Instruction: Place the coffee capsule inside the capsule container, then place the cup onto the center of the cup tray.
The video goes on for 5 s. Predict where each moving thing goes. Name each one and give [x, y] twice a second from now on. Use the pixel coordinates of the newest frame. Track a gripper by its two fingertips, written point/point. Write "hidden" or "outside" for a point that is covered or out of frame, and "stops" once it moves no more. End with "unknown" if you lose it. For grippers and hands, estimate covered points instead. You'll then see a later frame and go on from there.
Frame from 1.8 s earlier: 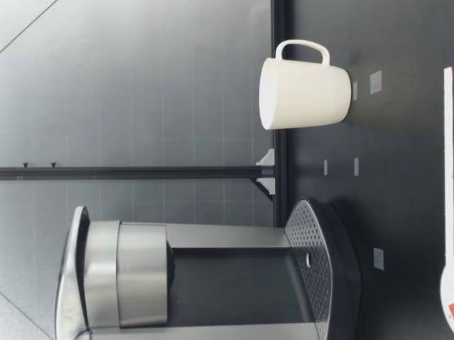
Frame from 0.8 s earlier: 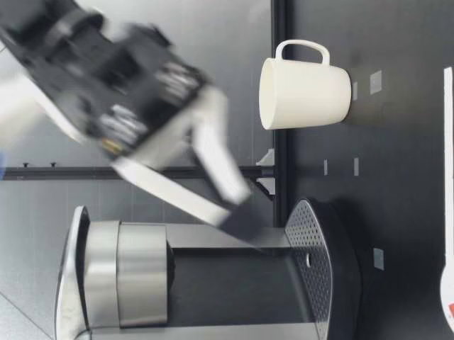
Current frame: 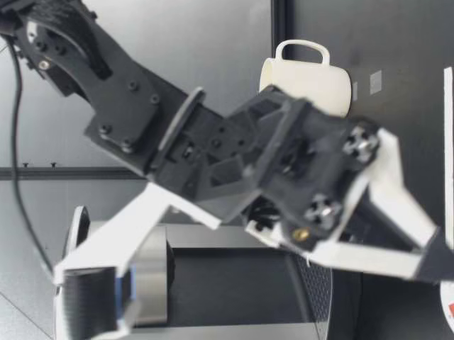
white coffee capsule: [450, 299] [450, 299] [450, 299] [450, 299] [450, 299] [428, 281] [332, 191] [278, 121] [279, 91] [275, 79] [271, 80]
robot's left gripper: outside outside outside outside outside outside [98, 324]/[97, 325] [120, 268]/[122, 269] [113, 244]/[117, 244] [93, 246]/[97, 246] [80, 253]/[83, 253]
robot's right gripper: [441, 276]/[365, 255] outside/[400, 242] outside/[400, 266] outside/[405, 294] outside/[415, 301] outside/[429, 301] [302, 185]/[292, 171] [213, 91]/[228, 87] [240, 64]/[248, 67] [232, 61]/[241, 64] [228, 63]/[238, 66]

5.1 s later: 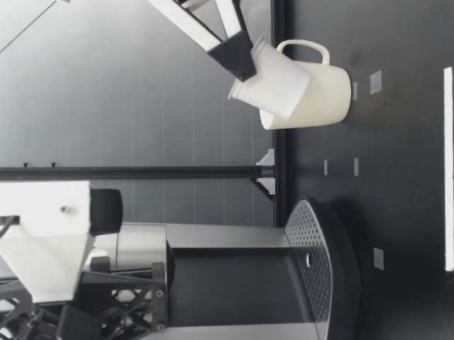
white coffee capsule: [271, 80] [267, 82] [256, 87] [245, 92] [226, 105] [203, 118] [120, 148] [26, 192] [47, 219] [60, 224] [71, 232]
silver coffee machine lid with handle: [85, 275] [69, 277] [59, 280] [49, 282] [42, 284] [36, 286] stops
silver capsule holder: [143, 275] [139, 275] [137, 275] [135, 274] [131, 270] [127, 265] stops
robot's left gripper: [79, 255]/[82, 255] [23, 266]/[27, 265] outside/[0, 273] outside outside outside outside outside outside outside outside
robot's right gripper: [228, 63]/[238, 66] [225, 64]/[235, 68] [218, 68]/[230, 71] [203, 73]/[218, 77] [194, 78]/[211, 81] [179, 87]/[198, 89] [49, 135]/[70, 130] outside/[11, 156] [25, 208]/[33, 188] [37, 215]/[44, 194] [52, 224]/[56, 203]

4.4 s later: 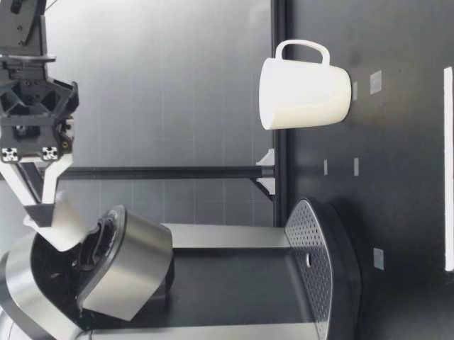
white coffee capsule: [57, 222] [69, 230] [81, 238] [93, 245] [98, 246] [98, 246] hidden hidden hidden hidden hidden
silver coffee machine lid with handle: [34, 286] [34, 286] [34, 286] [34, 286] [34, 286] [34, 286] [50, 282] [70, 277] [69, 277] [80, 276] [88, 275]
silver capsule holder: [126, 263] [126, 263] [126, 263] [126, 263] [126, 263] [126, 263] [132, 268] [140, 275] stops
robot's left gripper: outside outside outside outside outside outside outside [9, 313]/[8, 312] [2, 284]/[0, 283] [33, 269]/[31, 268] [42, 257]/[40, 256]
robot's right gripper: [35, 213]/[41, 193] [51, 222]/[56, 202] [56, 228]/[60, 207] [62, 241]/[66, 209] outside/[15, 172] outside/[8, 98] outside outside outside outside outside

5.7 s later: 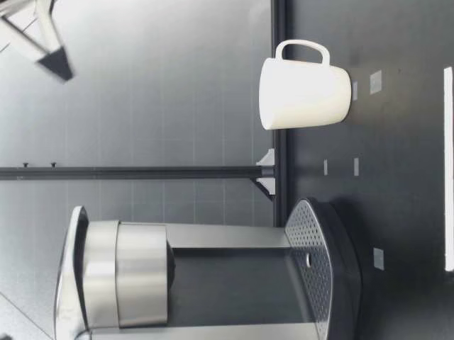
white mug: [304, 89] [304, 89] [304, 89] [304, 89] [304, 89] [304, 89] [303, 91] [288, 110] [250, 163] [245, 197] [256, 222]
robot's left gripper: outside/[7, 339] outside outside outside outside outside outside outside outside outside outside
robot's right gripper: [57, 68]/[59, 66] [134, 34]/[126, 35] [245, 43]/[224, 44] [270, 45]/[248, 46] [284, 45]/[261, 41] [295, 49]/[271, 43] [292, 48]/[281, 45] [272, 60]/[268, 59] [223, 116]/[220, 114] [221, 175]/[218, 172] [236, 200]/[233, 196]

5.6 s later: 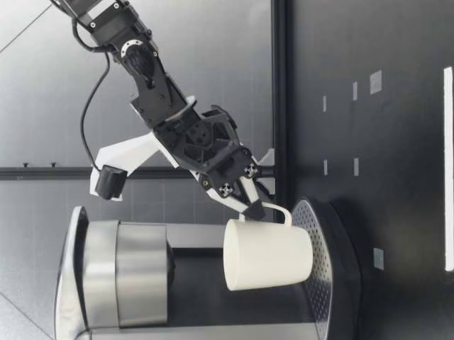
robot's left gripper: outside outside outside outside outside [23, 278]/[23, 277] [47, 278]/[47, 277] [61, 282]/[61, 281] [61, 282]/[61, 281] [44, 266]/[44, 265] [50, 263]/[50, 261]
robot's right gripper: [248, 211]/[245, 207] [249, 214]/[244, 208] [256, 226]/[239, 205] [213, 185]/[202, 166] [168, 139]/[167, 122] [172, 136]/[170, 120] [168, 138]/[167, 122] [167, 138]/[166, 122] [166, 140]/[165, 124] stops

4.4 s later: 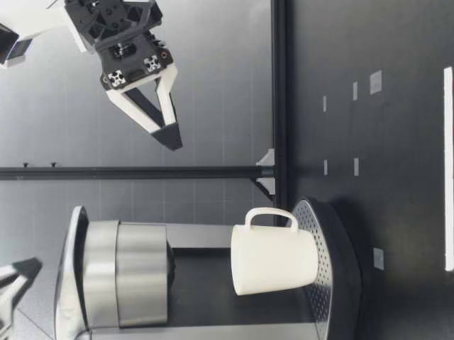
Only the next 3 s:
robot's left gripper: [37, 272]/[37, 271] [48, 262]/[48, 261] [62, 260]/[62, 258] [69, 264]/[69, 263] [29, 262]/[29, 261] [10, 268]/[9, 268] [4, 298]/[2, 299]
robot's right gripper: [164, 141]/[164, 124] [163, 142]/[163, 125] [164, 143]/[164, 126] [165, 145]/[165, 127] [165, 145]/[165, 128] [131, 136]/[137, 120] [89, 98]/[108, 91]

